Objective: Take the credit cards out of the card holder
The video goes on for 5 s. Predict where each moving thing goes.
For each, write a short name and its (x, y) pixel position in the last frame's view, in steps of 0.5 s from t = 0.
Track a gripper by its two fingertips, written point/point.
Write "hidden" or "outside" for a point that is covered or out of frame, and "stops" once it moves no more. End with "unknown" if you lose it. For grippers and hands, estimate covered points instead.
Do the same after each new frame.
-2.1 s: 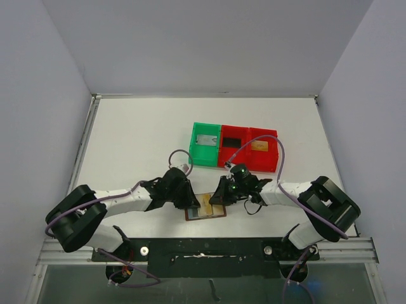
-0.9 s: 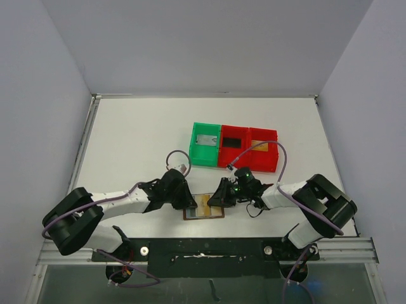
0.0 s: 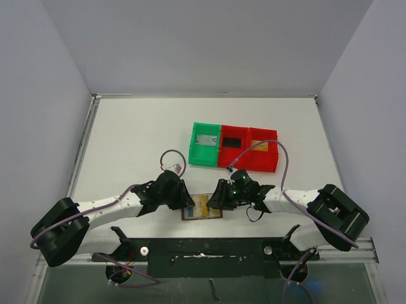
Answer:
left gripper: (195, 205)/(192, 206) (194, 208)/(192, 208) (195, 207)/(193, 208) (196, 207)/(193, 208) (198, 206)/(196, 208) (199, 205)/(196, 207) (188, 199)/(185, 201) (189, 184)/(185, 185) (191, 195)/(188, 196) (192, 202)/(189, 203) (192, 208)/(190, 210)
right gripper: (206, 205)/(211, 207) (202, 203)/(209, 206) (205, 203)/(209, 205) (208, 201)/(211, 203) (212, 202)/(216, 204) (210, 204)/(215, 207) (204, 202)/(210, 204) (194, 210)/(202, 214) (199, 205)/(207, 211) (202, 206)/(209, 211) (204, 208)/(209, 211)

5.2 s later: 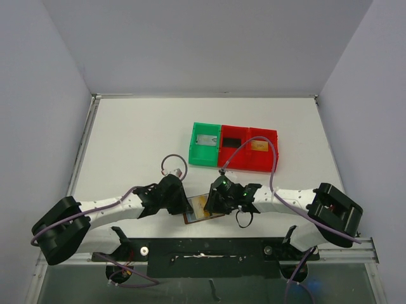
brown card holder: (203, 208) (203, 208) (202, 208) (201, 208) (201, 208) (201, 206) (201, 205) (200, 204) (199, 204) (198, 205) (193, 206)
gold credit card: (201, 207) (201, 207) (201, 207) (200, 207) (200, 207) (200, 206) (200, 204) (200, 204) (199, 203) (197, 204) (193, 205)
tan credit card: (214, 205) (214, 205) (213, 206) (213, 207) (213, 207) (212, 205) (211, 201) (209, 198) (207, 196) (205, 197) (202, 198)
left gripper: (192, 210)/(190, 212) (196, 210)/(193, 211) (194, 209)/(192, 210) (193, 209)/(191, 210) (193, 210)/(191, 211) (195, 211)/(192, 212) (196, 210)/(193, 212) (196, 211)/(194, 212) (197, 211)/(195, 213) (195, 212)/(192, 213) (189, 202)/(183, 205)
right gripper: (204, 208)/(209, 212) (201, 209)/(207, 212) (204, 212)/(208, 214) (204, 211)/(207, 214) (203, 211)/(207, 214) (202, 215)/(207, 218) (205, 213)/(208, 216) (205, 208)/(209, 213) (207, 207)/(209, 210) (215, 207)/(218, 211) (207, 201)/(214, 205)

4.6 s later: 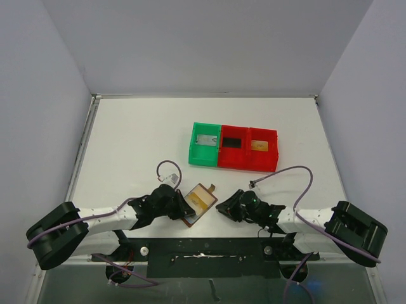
left gripper: (195, 212)/(192, 213) (188, 200)/(182, 204) (185, 199)/(180, 201) (185, 199)/(181, 201) (186, 200)/(182, 201) (186, 201)/(183, 202) (191, 204)/(186, 206) (192, 212)/(188, 215) stops
right gripper: (216, 206)/(219, 211) (206, 200)/(213, 204) (200, 202)/(209, 207) (199, 208)/(205, 211) (201, 210)/(205, 213) (205, 211)/(207, 213) (211, 212)/(214, 214) (203, 207)/(208, 209) stops

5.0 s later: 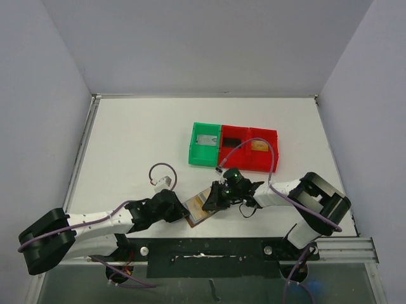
gold credit card: (199, 207) (203, 206) (208, 208) (211, 209) (210, 208) (209, 207) (214, 196) (230, 177) (255, 154) (264, 143) (259, 143)
tan credit card: (210, 199) (214, 201) (215, 206) (214, 210) stops
left gripper: (190, 213)/(187, 215) (191, 212)/(188, 214) (189, 209)/(187, 211) (196, 205)/(191, 207) (204, 207)/(198, 209) (206, 211)/(202, 212) (206, 207)/(199, 209) (200, 197)/(190, 200) (181, 181)/(170, 185) (168, 173)/(156, 178) (166, 173)/(156, 178)
right gripper: (202, 208)/(206, 210) (207, 206)/(210, 207) (213, 208)/(216, 209) (216, 210)/(219, 211) (215, 208)/(217, 210) (212, 207)/(216, 210) (215, 197)/(219, 199) (230, 179)/(232, 182) (256, 157)/(258, 160) (266, 145)/(268, 148) (260, 145)/(262, 148)

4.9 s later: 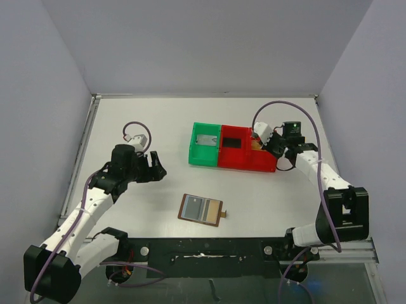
left gripper: (166, 173)/(156, 178) (165, 172)/(155, 177) (164, 172)/(155, 177) (165, 172)/(155, 177) (166, 173)/(156, 178) (166, 173)/(157, 177) (173, 178)/(161, 182) (192, 192)/(178, 196) (199, 197)/(185, 200) (204, 203)/(190, 205) (208, 208)/(195, 210)
right gripper: (261, 146)/(263, 148) (258, 145)/(260, 148) (257, 143)/(259, 146) (257, 144)/(263, 148) (256, 142)/(264, 149) (260, 122)/(266, 136) (236, 160)/(246, 170) (209, 208)/(215, 214) (214, 209)/(217, 211) stops

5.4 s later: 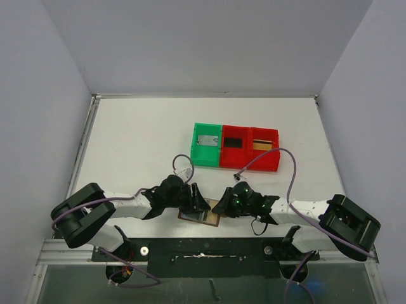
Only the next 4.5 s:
brown card holder: (200, 210) (199, 210) (198, 210) (197, 209) (196, 209) (195, 209) (193, 208) stops
tan credit card: (213, 212) (211, 212) (210, 211) (209, 211) (208, 211) (207, 211) (205, 210) (202, 210) (200, 210) (199, 211)
left gripper: (211, 208)/(199, 210) (209, 208)/(197, 210) (209, 208)/(197, 210) (208, 207)/(196, 209) (208, 206)/(196, 209) (206, 205)/(194, 208) (205, 205)/(193, 208) (204, 204)/(193, 207) (201, 206)/(192, 209) (195, 210)/(190, 212)
right gripper: (212, 210)/(216, 213) (215, 211)/(219, 213) (214, 210)/(218, 212) (212, 209)/(216, 211) (210, 208)/(215, 211) (210, 207)/(214, 210) (208, 207)/(213, 210) (204, 208)/(209, 210) stops

